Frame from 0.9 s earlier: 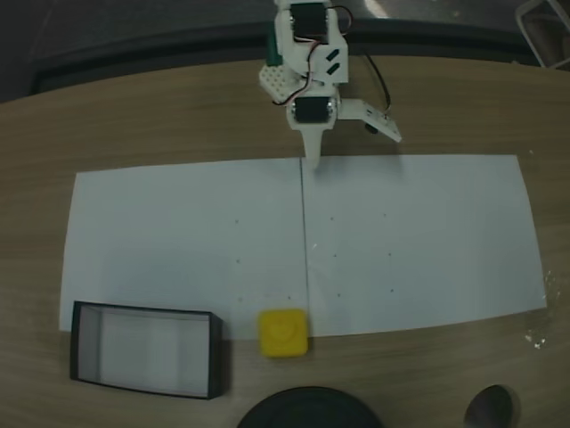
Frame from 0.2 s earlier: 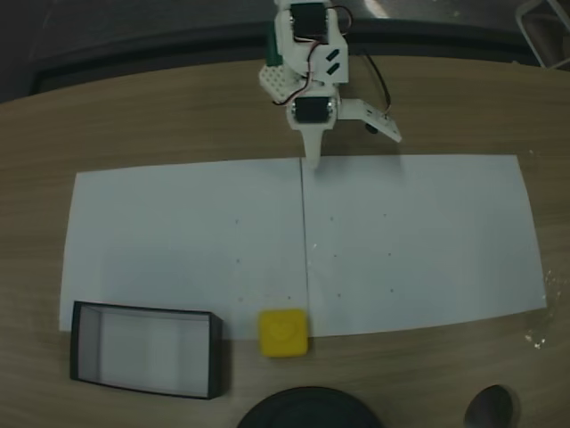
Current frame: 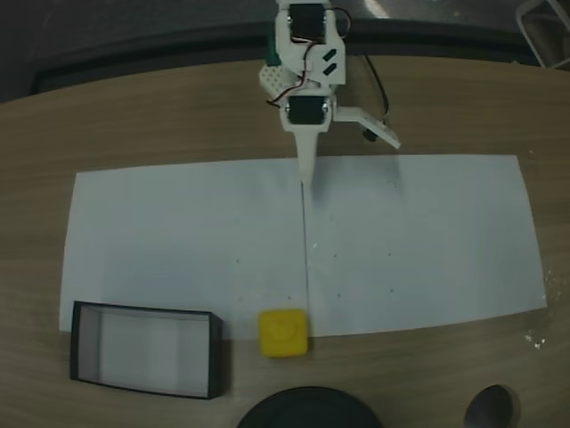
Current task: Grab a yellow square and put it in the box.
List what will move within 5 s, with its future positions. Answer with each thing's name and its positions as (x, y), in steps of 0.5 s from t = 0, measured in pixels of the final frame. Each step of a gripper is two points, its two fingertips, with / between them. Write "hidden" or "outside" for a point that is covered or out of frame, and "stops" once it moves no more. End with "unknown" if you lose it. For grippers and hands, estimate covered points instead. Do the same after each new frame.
yellow cube: (283, 333) (283, 333) (283, 333) (283, 333) (283, 333) (283, 333) (283, 328) (239, 328) (67, 292) (88, 311) (108, 330)
white robot gripper: (306, 183)/(306, 185) (279, 167)/(290, 175) (273, 257)/(282, 240) (266, 348)/(275, 304) (269, 365)/(277, 311) (277, 365)/(283, 309) (277, 354)/(283, 309) (230, 347)/(242, 309) (43, 296)/(77, 268) (82, 303)/(110, 275) (120, 309)/(143, 283)

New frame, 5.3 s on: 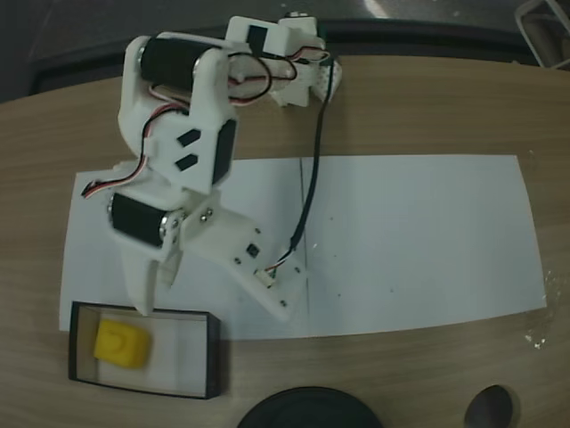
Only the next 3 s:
white robot gripper: (145, 314)/(166, 288) (297, 183)/(298, 185) outside (328, 76)/(329, 79) (329, 148)/(329, 151) (325, 165)/(325, 168) (321, 168)/(321, 170)

